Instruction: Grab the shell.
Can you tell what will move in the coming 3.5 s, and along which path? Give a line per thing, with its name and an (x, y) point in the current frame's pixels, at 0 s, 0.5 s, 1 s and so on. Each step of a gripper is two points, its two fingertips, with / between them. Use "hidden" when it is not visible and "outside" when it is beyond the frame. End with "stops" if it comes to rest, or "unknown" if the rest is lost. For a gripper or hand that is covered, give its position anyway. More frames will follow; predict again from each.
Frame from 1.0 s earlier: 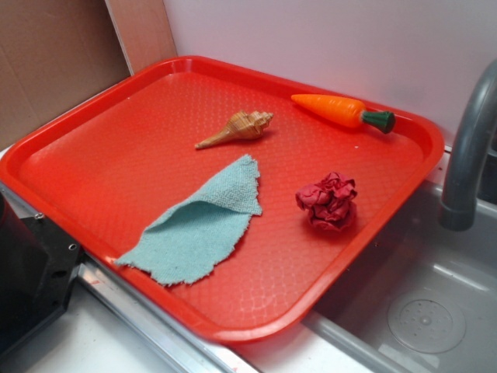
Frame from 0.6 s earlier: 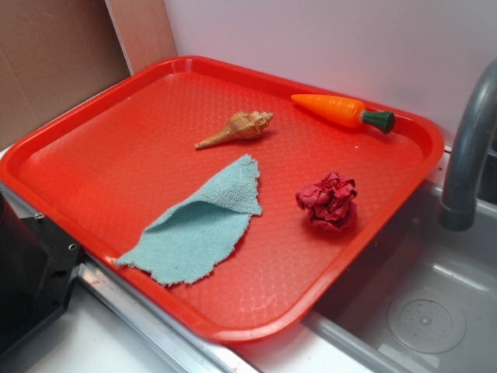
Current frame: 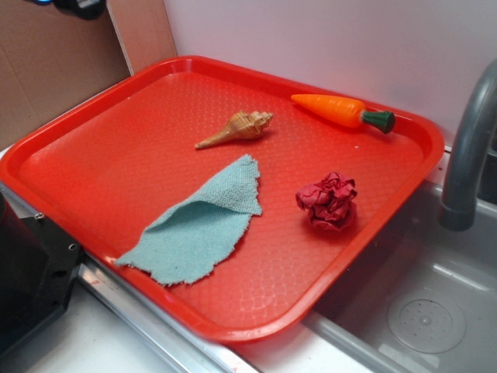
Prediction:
tan spiral seashell: (239, 128) (239, 128) (239, 128) (239, 128) (239, 128) (192, 98) (145, 68) (98, 39)
robot's right gripper: (58, 4)/(96, 15) (125, 24)/(151, 39) (186, 68)/(207, 87) (206, 109)/(224, 134) (220, 133)/(240, 159) (239, 134)/(256, 152) (200, 118)/(214, 131) (94, 52)/(120, 61)

